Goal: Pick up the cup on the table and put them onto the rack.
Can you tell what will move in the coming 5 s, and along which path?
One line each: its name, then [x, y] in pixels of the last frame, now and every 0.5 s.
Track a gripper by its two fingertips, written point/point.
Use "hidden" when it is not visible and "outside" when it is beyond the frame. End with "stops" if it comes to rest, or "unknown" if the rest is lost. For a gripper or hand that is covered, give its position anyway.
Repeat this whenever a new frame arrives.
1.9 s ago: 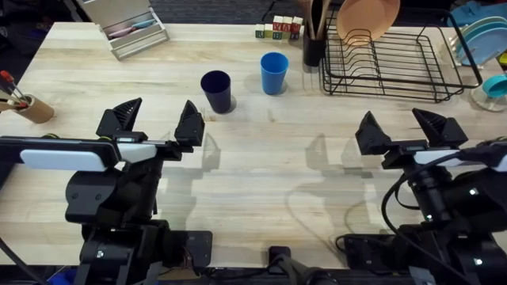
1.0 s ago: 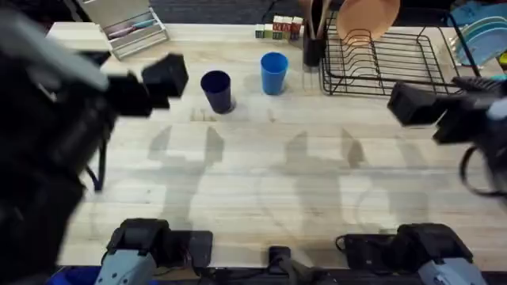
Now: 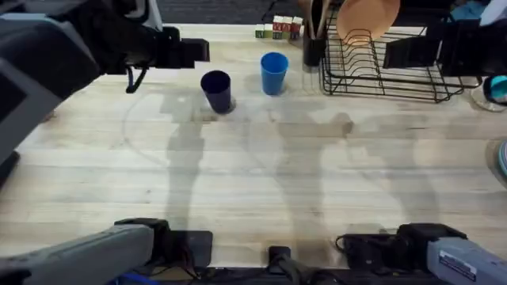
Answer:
dark purple cup: [217, 90] [217, 90] [217, 90] [237, 76] [262, 58] [301, 36] [324, 36] [339, 44] [343, 52] [342, 57] [342, 58]
robot's left gripper: [157, 53]/[196, 53] [169, 67]/[205, 67] [175, 80]/[209, 80] [197, 82]/[198, 82] [226, 68]/[226, 68] [293, 19]/[293, 19] [339, 22]/[339, 22] [342, 27]/[342, 27] [333, 47]/[333, 47] stops

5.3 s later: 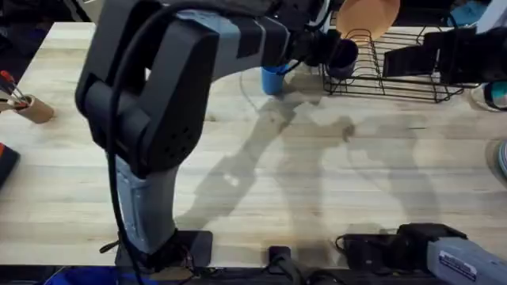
robot's left gripper: [336, 49]/[336, 49] [335, 53]/[339, 54] [335, 52]/[344, 54] [332, 51]/[345, 53] [331, 39]/[348, 41] [306, 24]/[335, 25] outside [175, 4]/[221, 3] [164, 26]/[211, 31] stops
robot's right gripper: [389, 64]/[438, 63] [389, 64]/[438, 63] [389, 64]/[438, 63] [389, 64]/[438, 63] [389, 64]/[438, 63] [389, 64]/[438, 63] [387, 46]/[435, 46] [325, 41]/[365, 37] [291, 44]/[327, 45] [279, 55]/[311, 58] [277, 59]/[308, 62]

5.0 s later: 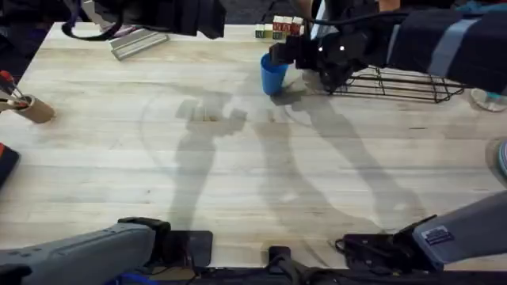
light blue cup: [274, 73] [274, 73] [274, 73] [276, 72] [298, 44] [351, 6] [362, 16] [356, 31] [348, 48] [344, 59] [344, 59]
robot's right gripper: [277, 59]/[308, 62] [277, 55]/[303, 59] [273, 57]/[300, 60] [282, 63]/[296, 65] [300, 37]/[300, 37] outside [379, 1]/[380, 1] [377, 21]/[377, 21] [364, 37]/[364, 37] [361, 36]/[367, 37] [377, 9]/[417, 15]

